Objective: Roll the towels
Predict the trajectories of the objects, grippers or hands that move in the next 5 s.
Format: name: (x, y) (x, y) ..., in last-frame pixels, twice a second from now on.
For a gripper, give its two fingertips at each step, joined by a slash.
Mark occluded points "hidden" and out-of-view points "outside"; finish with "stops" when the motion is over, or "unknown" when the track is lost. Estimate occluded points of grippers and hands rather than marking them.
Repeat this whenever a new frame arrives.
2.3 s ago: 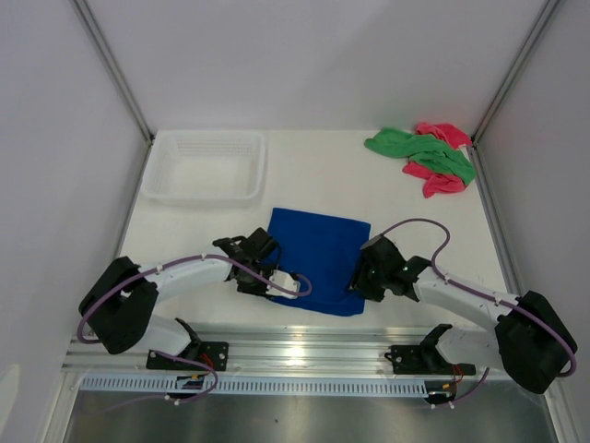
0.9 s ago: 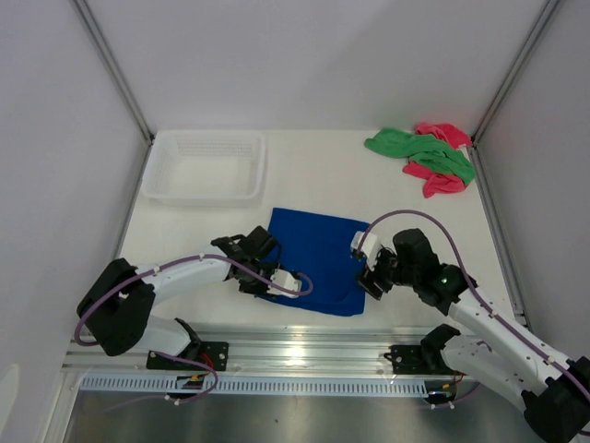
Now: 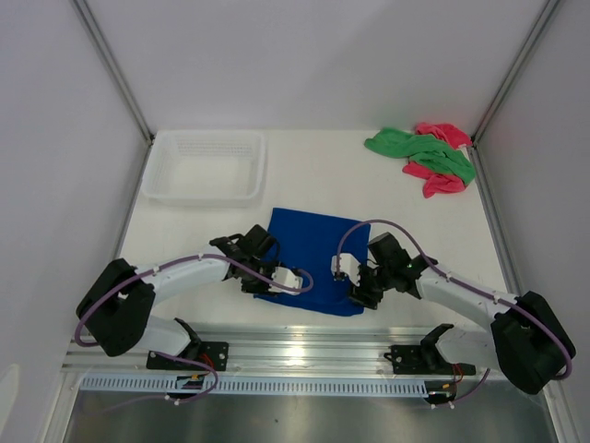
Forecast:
robot's left gripper: (265, 279)/(263, 291) (263, 278)/(261, 287) (262, 282)/(262, 284) (262, 279)/(261, 286) (262, 282)/(262, 283) (263, 283)/(263, 283) (263, 270)/(263, 270) (261, 274)/(261, 274) (258, 291)/(258, 291) (257, 292)/(255, 303) (258, 280)/(258, 291)
robot's right gripper: (353, 304)/(354, 288) (353, 302)/(353, 293) (352, 300)/(352, 298) (353, 301)/(353, 299) (353, 301)/(353, 299) (353, 300)/(353, 300) (354, 290)/(354, 290) (357, 296)/(357, 296) (354, 308)/(354, 308) (356, 319)/(355, 302) (347, 239)/(358, 227)

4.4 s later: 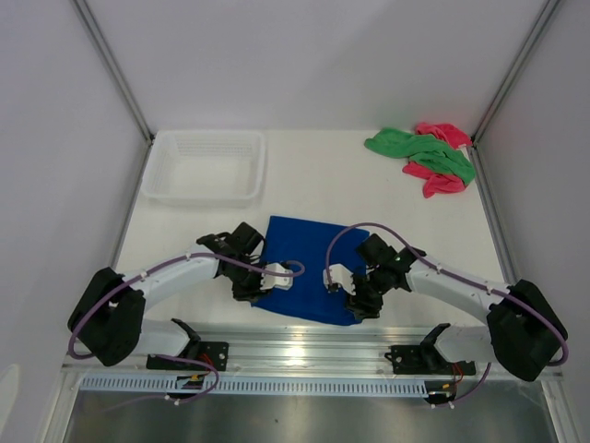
blue towel: (313, 270) (313, 270) (316, 268) (319, 266) (323, 264) (313, 257) (310, 258) stops
robot's left gripper: (257, 291)/(256, 302) (257, 282)/(257, 293) (257, 291)/(256, 306) (261, 295)/(260, 298) (263, 267)/(263, 267) (277, 220)/(276, 224) (266, 196)/(268, 217) (263, 229)/(266, 245) (273, 279)/(270, 299) (272, 289)/(270, 300) (271, 290)/(271, 290)
robot's right gripper: (356, 319)/(354, 304) (344, 254)/(354, 238) (353, 226)/(366, 221) (361, 236)/(365, 235) (372, 248)/(374, 248) (361, 279)/(365, 279) (356, 294)/(368, 298) (362, 278)/(373, 280) (363, 282)/(374, 284) stops

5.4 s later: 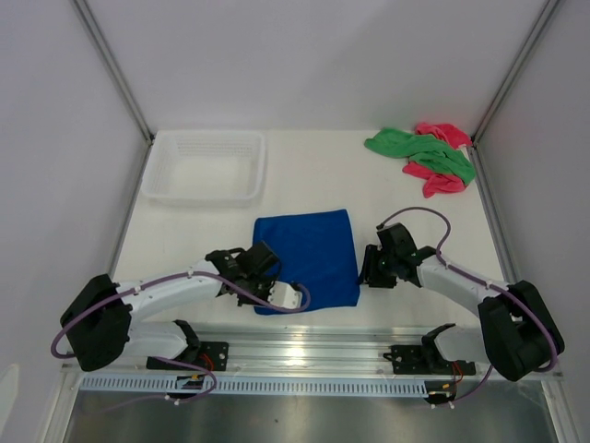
blue towel: (304, 262) (304, 262) (304, 262) (304, 262) (304, 263) (305, 270) (305, 278) (305, 283) (303, 270) (302, 266) (302, 265)
robot's left gripper: (259, 299)/(259, 299) (258, 296)/(254, 312) (262, 299)/(256, 319) (266, 301)/(260, 316) (263, 306)/(263, 307) (261, 307)/(261, 307) (256, 312)/(256, 312) (254, 312)/(254, 312) (254, 270)/(254, 270) (258, 247)/(258, 247) (260, 244)/(260, 244)
robot's right gripper: (358, 282)/(369, 284) (359, 283)/(370, 283) (358, 285)/(361, 270) (359, 317)/(356, 303) (357, 307)/(355, 293) (354, 304)/(354, 303) (356, 313)/(356, 313) (357, 318)/(357, 318) (353, 275)/(353, 275) (355, 253)/(355, 253) (355, 252)/(355, 252)

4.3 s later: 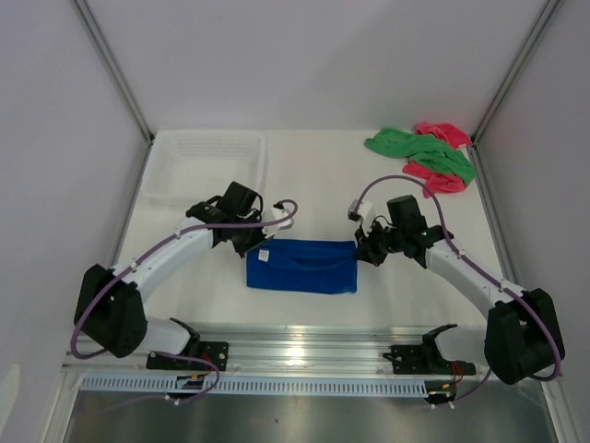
robot's left gripper: (256, 249)/(256, 249) (260, 244)/(260, 244) (260, 242)/(260, 243) (256, 235)/(261, 243) (259, 237)/(262, 241) (259, 248)/(262, 253) (257, 239)/(263, 246) (258, 232)/(265, 240) (263, 239)/(263, 239) (261, 237)/(261, 237) (260, 234)/(260, 234)
robot's right gripper: (354, 256)/(354, 256) (354, 249)/(354, 249) (355, 249)/(355, 249) (360, 236)/(364, 234) (325, 247)/(325, 247) (317, 250)/(317, 250) (328, 237)/(328, 237) (344, 226)/(349, 225) (346, 242)/(351, 241) (349, 242)/(349, 242) (350, 238)/(354, 237)

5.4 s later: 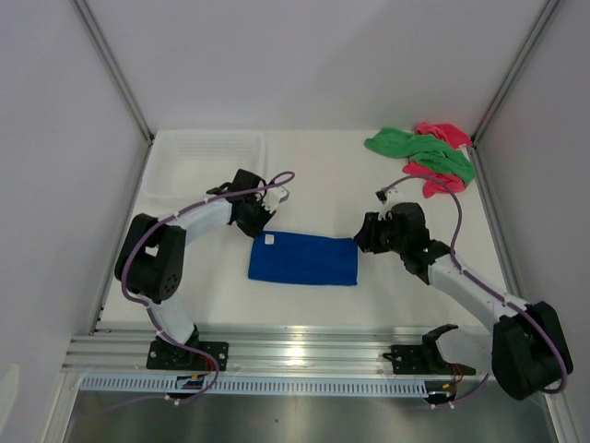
robot's left gripper: (260, 234)/(260, 234) (260, 234)/(260, 234) (259, 234)/(259, 234) (261, 236)/(261, 236) (260, 237)/(261, 237) (260, 235)/(262, 237) (255, 229)/(262, 236) (263, 260)/(266, 266) (258, 264)/(261, 269) stops
robot's right gripper: (355, 239)/(364, 238) (352, 276)/(355, 276) (355, 282)/(355, 282) (353, 253)/(362, 253) (350, 242)/(354, 242) (355, 239)/(356, 239) (372, 221)/(374, 221) (350, 269)/(350, 269) (357, 269)/(357, 269) (345, 234)/(345, 234) (355, 245)/(355, 245)

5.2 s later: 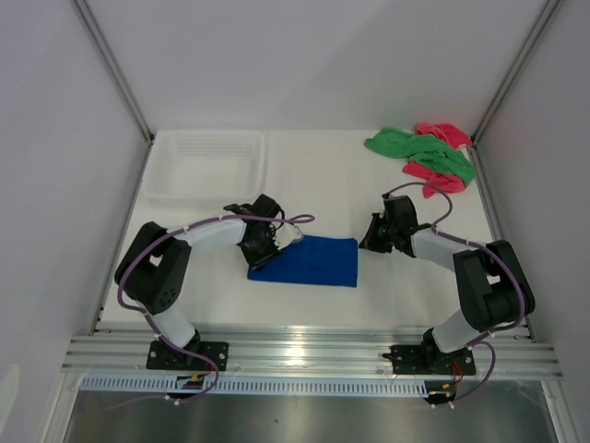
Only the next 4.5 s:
blue towel: (303, 260) (303, 260) (303, 258) (313, 259) (316, 265) (316, 265) (317, 265) (311, 274) stops
robot's left gripper: (256, 261)/(259, 269) (252, 253)/(257, 264) (253, 268)/(255, 283) (259, 252)/(259, 252) (276, 205)/(277, 233) (268, 225)/(272, 244) (271, 239)/(278, 262) (270, 218)/(278, 238) (262, 215)/(271, 245) (234, 214)/(250, 249)
robot's right gripper: (360, 245)/(360, 245) (355, 238)/(363, 240) (353, 242)/(354, 243) (363, 264)/(363, 264) (356, 284)/(366, 287) (345, 253)/(352, 254) (334, 250)/(339, 250) (334, 265)/(336, 266) (345, 232)/(355, 228) (341, 226)/(361, 206)

